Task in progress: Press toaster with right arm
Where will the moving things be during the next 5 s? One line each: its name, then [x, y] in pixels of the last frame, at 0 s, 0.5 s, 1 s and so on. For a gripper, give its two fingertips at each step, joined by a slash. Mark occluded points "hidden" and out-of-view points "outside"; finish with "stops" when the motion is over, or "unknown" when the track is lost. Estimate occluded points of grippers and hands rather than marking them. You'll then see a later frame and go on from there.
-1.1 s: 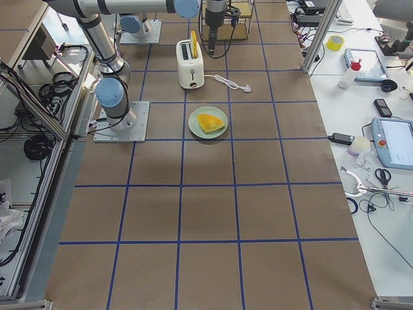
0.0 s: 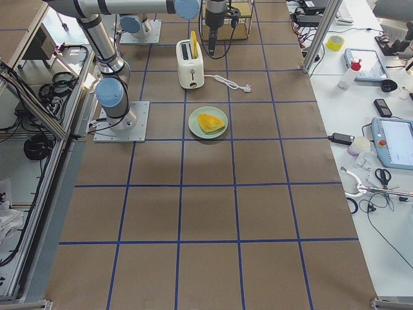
gripper: [211, 54]/[212, 54] [211, 55]/[212, 55] [211, 55]/[212, 55] [211, 55]/[213, 55] [213, 56]/[214, 56] [215, 57]/[216, 57] [215, 59]/[216, 59] [208, 62]/[210, 62] [202, 64]/[203, 64] [197, 67]/[198, 67] [194, 68]/[195, 68]

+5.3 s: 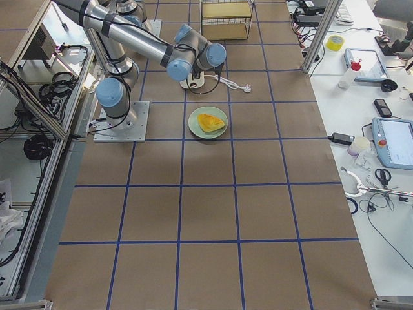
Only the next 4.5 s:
gripper: [192, 69]/[194, 69] [192, 72]/[193, 72] [192, 74]/[193, 74] [192, 78]/[193, 78] [193, 77]/[194, 77] [195, 73]/[196, 73] [200, 73]/[201, 73] [208, 75]/[209, 75] [211, 69]/[212, 69] [212, 60]/[214, 60]

